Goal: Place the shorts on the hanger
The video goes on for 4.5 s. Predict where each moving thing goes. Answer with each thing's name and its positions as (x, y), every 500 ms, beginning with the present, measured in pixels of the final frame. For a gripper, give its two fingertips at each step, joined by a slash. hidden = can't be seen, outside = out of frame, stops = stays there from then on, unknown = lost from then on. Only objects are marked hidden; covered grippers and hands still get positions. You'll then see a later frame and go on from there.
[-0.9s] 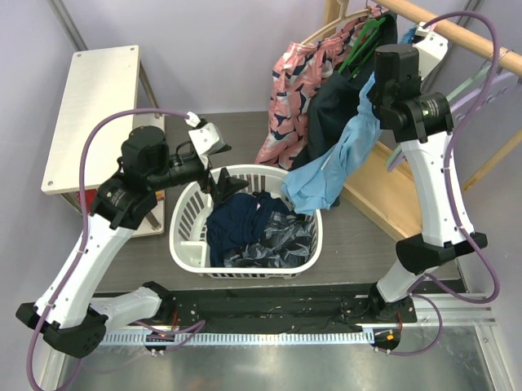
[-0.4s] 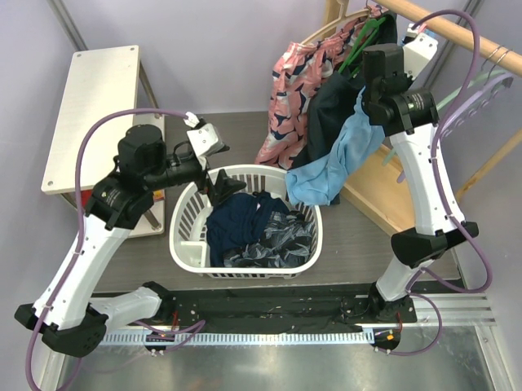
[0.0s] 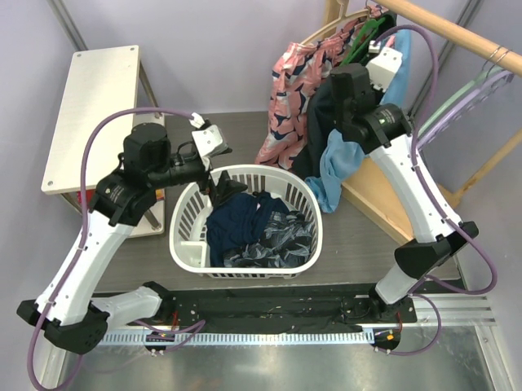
light blue shorts: (365, 122) (376, 102) (383, 102) (375, 98) (374, 92) (371, 90) (370, 95) (359, 101) stops
pink hanger: (377, 59) (398, 44) (395, 39) (391, 36) (383, 31) (377, 31) (379, 38) stops
pale green hanger: (450, 104) (457, 102) (457, 106) (457, 108) (458, 112) (462, 116) (462, 119) stops
lilac hanger: (461, 112) (463, 110) (463, 116) (462, 116) (463, 119) (467, 122) (470, 125) stops
dark shorts on green hanger: (339, 104) (338, 103) (335, 103) (334, 102) (329, 100) stops
robot's left gripper: (232, 151)/(248, 185) (233, 148)/(248, 183) (232, 149)/(247, 184) (230, 151)/(244, 186) (228, 152)/(243, 188) (226, 157)/(240, 193) (224, 158)/(239, 194) (218, 157)/(235, 191) (192, 137)/(218, 151) (180, 187)/(206, 203)
robot's right gripper: (365, 99)/(366, 100) (384, 70)/(385, 71) (379, 68)/(381, 68) (385, 53)/(385, 54) (373, 48)/(374, 48) (362, 46)/(368, 51) (338, 50)/(363, 67) (352, 54)/(384, 76) (344, 112)/(380, 108) (317, 202)/(341, 182)

